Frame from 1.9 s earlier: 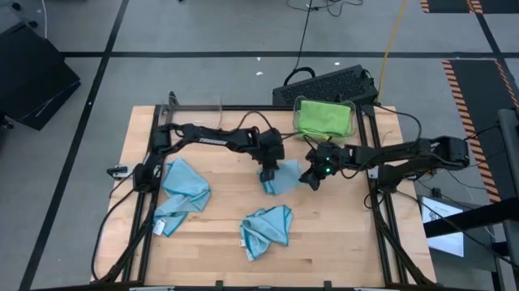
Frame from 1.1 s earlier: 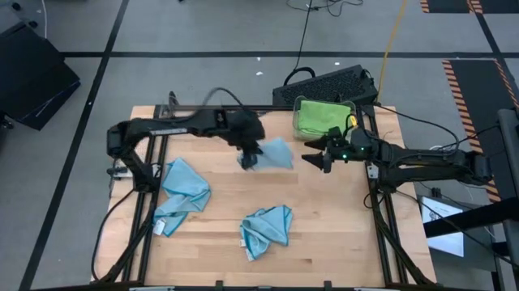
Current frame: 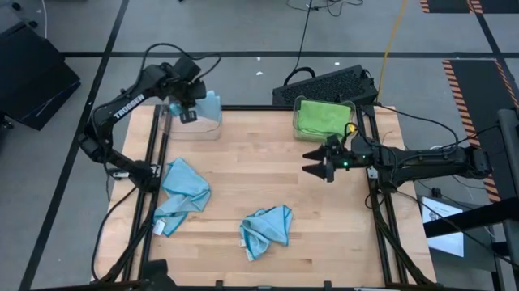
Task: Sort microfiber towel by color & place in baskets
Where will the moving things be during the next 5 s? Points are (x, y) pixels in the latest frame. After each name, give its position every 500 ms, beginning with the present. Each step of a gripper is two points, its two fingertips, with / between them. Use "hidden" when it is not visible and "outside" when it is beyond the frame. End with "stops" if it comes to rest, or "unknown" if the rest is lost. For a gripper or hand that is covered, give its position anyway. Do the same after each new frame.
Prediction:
folded blue towel: (196, 108) (192, 113) (192, 124) (193, 125) (193, 124) (193, 123) (193, 123) (193, 123) hidden (193, 123) (193, 123)
robot's left gripper: (194, 103)/(194, 103) (190, 108)/(190, 108) (192, 123)/(192, 124) (193, 127)/(193, 128) (190, 116)/(193, 123) (189, 102)/(194, 116) (193, 99)/(202, 109) (206, 134)/(212, 146) (217, 144)/(221, 155) (230, 159)/(232, 170) (232, 188)/(235, 199)
robot's right gripper: (302, 167)/(303, 156) (302, 160)/(304, 148) (302, 157)/(305, 146) (302, 157)/(305, 146) (302, 157)/(305, 147) (302, 160)/(304, 149) (302, 161)/(304, 150) (303, 165)/(305, 154) (303, 170)/(305, 162) (303, 178)/(306, 172) (304, 187)/(307, 182)

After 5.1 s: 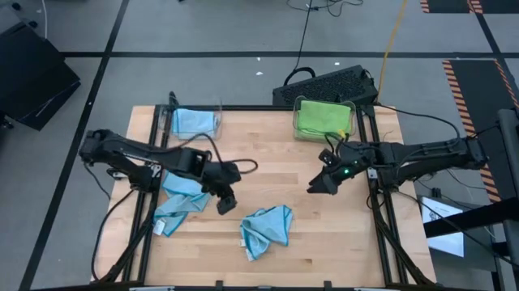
blue towel with white tag: (266, 230) (266, 230) (266, 230) (266, 230) (266, 230) (266, 230) (261, 220) (257, 206) (256, 196) (269, 192) (292, 190)
robot's left gripper: (233, 193)/(236, 203) (242, 216)/(246, 228) (240, 220)/(245, 235) (244, 229)/(245, 237) (245, 224)/(243, 236) (241, 227)/(240, 231) (231, 215)/(231, 216) (240, 188)/(240, 188) (253, 174)/(253, 174) (286, 167)/(286, 167) (310, 163)/(310, 163)
robot's right gripper: (307, 191)/(309, 184) (331, 202)/(329, 194) (340, 200)/(336, 191) (337, 199)/(333, 189) (335, 199)/(332, 189) (332, 196)/(331, 186) (317, 175)/(321, 171) (316, 175)/(317, 168) (321, 185)/(317, 173) (328, 194)/(319, 181) (343, 196)/(330, 183)

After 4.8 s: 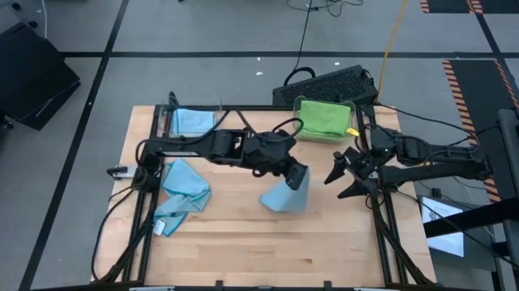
blue towel with white tag: (288, 192) (299, 188) (293, 183) (287, 182) (282, 189) (280, 194) (280, 194) (280, 195) (280, 195) (279, 193) (277, 179)
robot's left gripper: (306, 167)/(306, 167) (308, 154)/(308, 154) (300, 143)/(300, 143) (281, 164)/(281, 164) (256, 195)/(256, 196) (253, 200)/(253, 201) (254, 196)/(254, 196) (255, 195)/(255, 195) (255, 195)/(255, 195) (254, 193)/(254, 194) (247, 169)/(247, 169)
robot's right gripper: (337, 197)/(326, 184) (341, 192)/(329, 178) (333, 183)/(325, 166) (308, 164)/(311, 148) (289, 176)/(288, 162) (264, 168)/(263, 156) (263, 171)/(261, 160) (265, 174)/(263, 163) (263, 175)/(262, 167) (263, 170)/(263, 170) (280, 155)/(280, 155)

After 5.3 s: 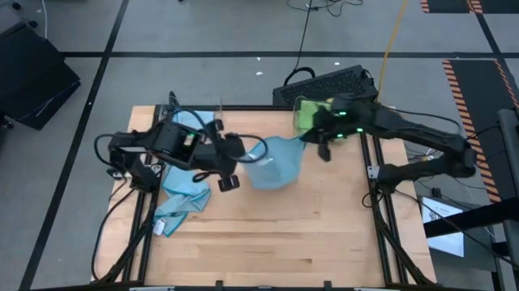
blue towel with white tag: (274, 162) (284, 179) (294, 196) (304, 213) (307, 225) (310, 237) (309, 237) (302, 219) (298, 211) (289, 190) (287, 188)
robot's left gripper: (240, 154)/(240, 154) (246, 165)/(246, 165) (258, 202)/(258, 202) (245, 237)/(245, 237) (237, 222)/(237, 222) (246, 263)/(246, 263) (255, 240)/(255, 240) (253, 201)/(253, 202) (255, 177)/(255, 177) (252, 148)/(252, 148) (251, 163)/(251, 163)
robot's right gripper: (299, 140)/(299, 140) (334, 148)/(334, 148) (359, 175)/(359, 175) (374, 196)/(374, 196) (360, 201)/(360, 201) (377, 215)/(377, 215) (365, 212)/(365, 212) (348, 196)/(348, 196) (331, 181)/(331, 181) (327, 159)/(327, 159) (325, 163)/(325, 163)

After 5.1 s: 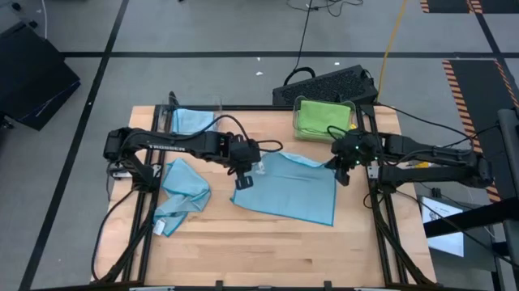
blue towel with white tag: (287, 188) (287, 193) (287, 196) stops
robot's left gripper: (251, 166)/(251, 166) (247, 172)/(247, 172) (243, 179)/(243, 179) (241, 182)/(241, 182) (241, 192)/(241, 192) (240, 186)/(240, 186) (240, 184)/(240, 184) (240, 185)/(240, 186) (241, 186)/(241, 187) (244, 186)/(244, 193) (246, 171)/(247, 177)
robot's right gripper: (325, 166)/(325, 166) (326, 179)/(326, 179) (330, 189)/(330, 189) (332, 197)/(332, 197) (335, 203)/(335, 203) (335, 205)/(335, 205) (332, 206)/(332, 206) (333, 209)/(333, 209) (334, 215)/(336, 213) stops

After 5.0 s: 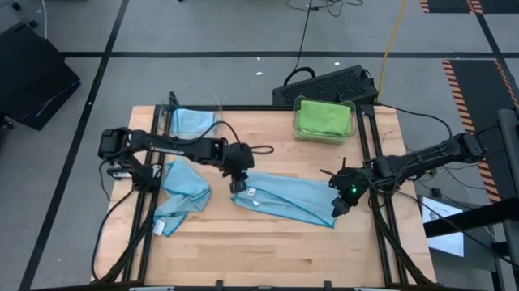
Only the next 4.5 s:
robot's left gripper: (246, 171)/(247, 177) (245, 179)/(245, 183) (241, 195)/(241, 200) (241, 186)/(242, 190) (231, 197)/(232, 202) (236, 200)/(236, 204) (234, 189)/(235, 193) (241, 194)/(242, 198) (242, 204)/(243, 208) (236, 225)/(236, 227)
robot's right gripper: (332, 217)/(336, 213) (330, 215)/(334, 211) (330, 215)/(334, 211) (330, 215)/(334, 211) (330, 215)/(334, 211) (331, 216)/(334, 213) (330, 216)/(334, 212) (322, 207)/(324, 204) stops

